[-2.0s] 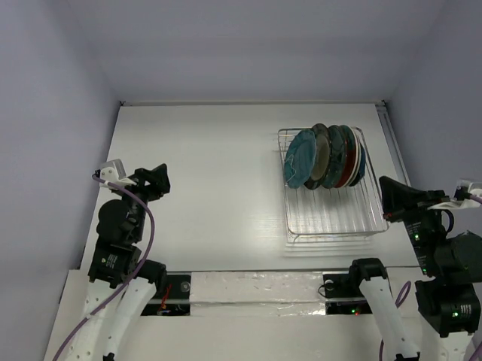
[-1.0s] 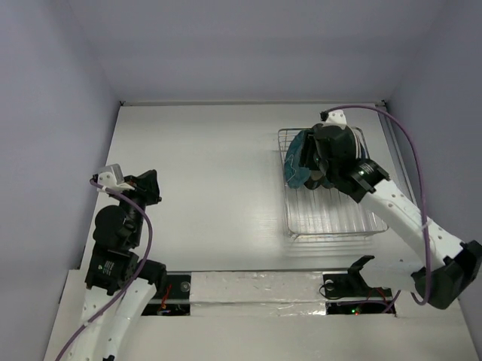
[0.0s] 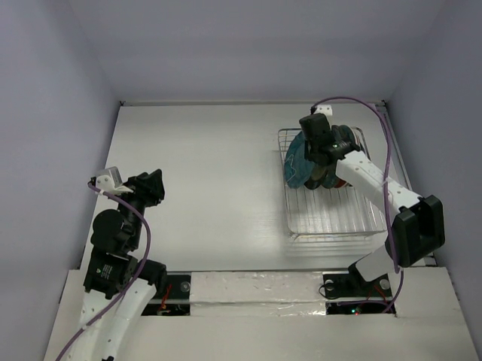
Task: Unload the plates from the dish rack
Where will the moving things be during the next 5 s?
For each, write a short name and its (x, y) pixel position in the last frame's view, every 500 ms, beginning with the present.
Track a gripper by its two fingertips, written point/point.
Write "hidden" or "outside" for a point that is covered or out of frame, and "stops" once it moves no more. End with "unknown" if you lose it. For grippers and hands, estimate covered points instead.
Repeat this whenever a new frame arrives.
teal scalloped plate: (300, 159) (304, 138) (244, 135) (186, 156) (183, 159) (184, 163) stops
cream plate with striped dark rim: (316, 156) (316, 156) (316, 156) (316, 156) (316, 156) (316, 156) (316, 156) (316, 156) (314, 146) (310, 133) (294, 118)
right gripper: (306, 159)/(312, 160) (318, 146)/(323, 147) (261, 133)/(265, 138) (202, 151)/(206, 155) (190, 150)/(202, 157) (193, 157)/(208, 161) (261, 142)/(264, 156) (320, 167)/(329, 173) (320, 161)/(329, 165) (319, 151)/(326, 154) (308, 141)/(313, 144)

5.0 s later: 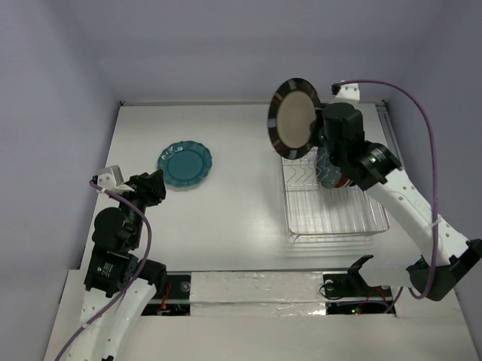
cream plate with striped dark rim: (294, 118) (197, 150) (181, 160) stops
dark teal round plate: (332, 156) (332, 156) (332, 156) (332, 156) (332, 156) (332, 156) (332, 156) (332, 156) (332, 156) (290, 156) (237, 156)
right gripper: (309, 141)/(314, 144) (214, 152)/(218, 156) (197, 162)/(201, 167) (194, 163)/(202, 169) (194, 165)/(210, 171) (223, 165)/(228, 168) (341, 158)/(347, 163) (335, 159)/(343, 162) (333, 159)/(339, 162) (296, 158)/(301, 161) (250, 157)/(254, 160)

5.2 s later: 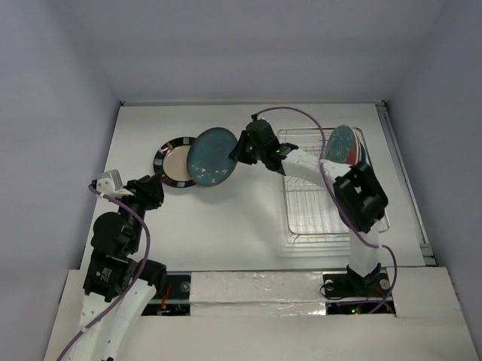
dark teal round plate: (213, 156) (190, 160) (183, 162) stops
red and teal floral plate: (341, 156) (341, 156) (341, 156) (341, 156) (341, 156) (341, 156) (341, 154) (341, 152) (343, 145) (346, 135) (302, 137)
right gripper: (228, 156)/(233, 160) (204, 161)/(212, 166) (199, 164)/(213, 171) (233, 169)/(245, 173) (343, 169)/(351, 178) (343, 178)/(350, 183) (339, 176)/(346, 180) (337, 173)/(342, 177) (340, 171)/(344, 175) (349, 168)/(352, 174) (310, 166)/(315, 172)

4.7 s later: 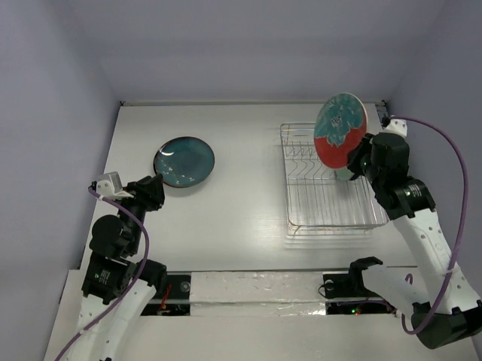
red and teal floral plate: (340, 131) (283, 139) (226, 148) (187, 155) (185, 158) (184, 160) stops
left gripper: (159, 174)/(163, 175) (159, 174)/(163, 175) (159, 174)/(163, 175) (159, 174)/(163, 175) (159, 174)/(163, 175) (159, 174)/(163, 175) (158, 174)/(162, 176) (157, 174)/(161, 176) (157, 174)/(161, 176) (150, 177)/(161, 178) (149, 179)/(162, 179)
right gripper: (347, 166)/(352, 172) (292, 166)/(297, 172) (238, 166)/(243, 171) (198, 168)/(205, 172) (192, 168)/(204, 175) (186, 168)/(203, 177) (193, 172)/(209, 178) (199, 176)/(215, 179) (249, 151)/(255, 161) (327, 152)/(335, 158) (348, 148)/(358, 151)

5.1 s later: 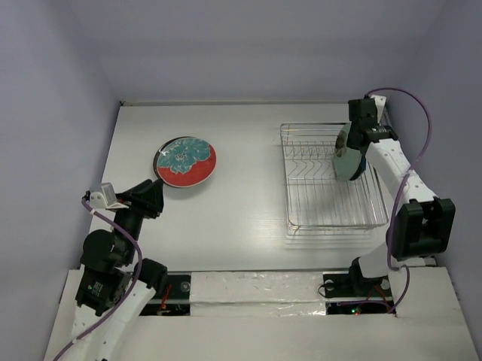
mint green flower plate: (348, 152) (350, 151) (357, 141) (268, 118) (203, 161) (190, 163) stops
right gripper: (348, 146)/(358, 149) (348, 147)/(353, 149) (358, 141)/(363, 143) (287, 123)/(291, 130) (220, 161)/(224, 165) (207, 165)/(212, 168) (208, 166)/(220, 167) (243, 162)/(254, 163) (346, 147)/(356, 153) (339, 143)/(351, 147) (338, 140)/(348, 143)

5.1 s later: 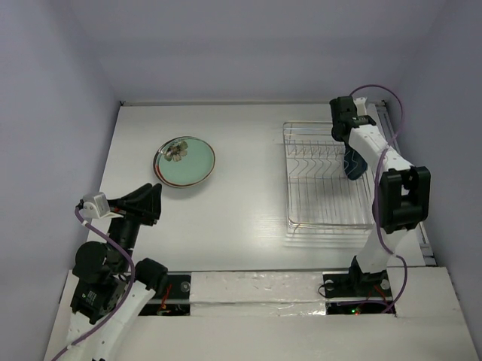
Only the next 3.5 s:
navy leaf-shaped dish: (355, 154) (357, 153) (356, 141) (333, 126) (253, 190) (232, 216) (227, 216) (227, 217)
left gripper: (149, 183)/(160, 184) (149, 183)/(160, 184) (149, 183)/(160, 184) (146, 184)/(163, 184) (144, 183)/(171, 184) (149, 182)/(176, 181) (151, 180)/(180, 178) (152, 179)/(181, 177)
right gripper: (338, 140)/(347, 143) (339, 140)/(346, 143) (337, 132)/(344, 134) (334, 132)/(340, 135) (274, 184)/(278, 188) (248, 207)/(255, 208) (247, 203)/(258, 202) (253, 198)/(267, 196)

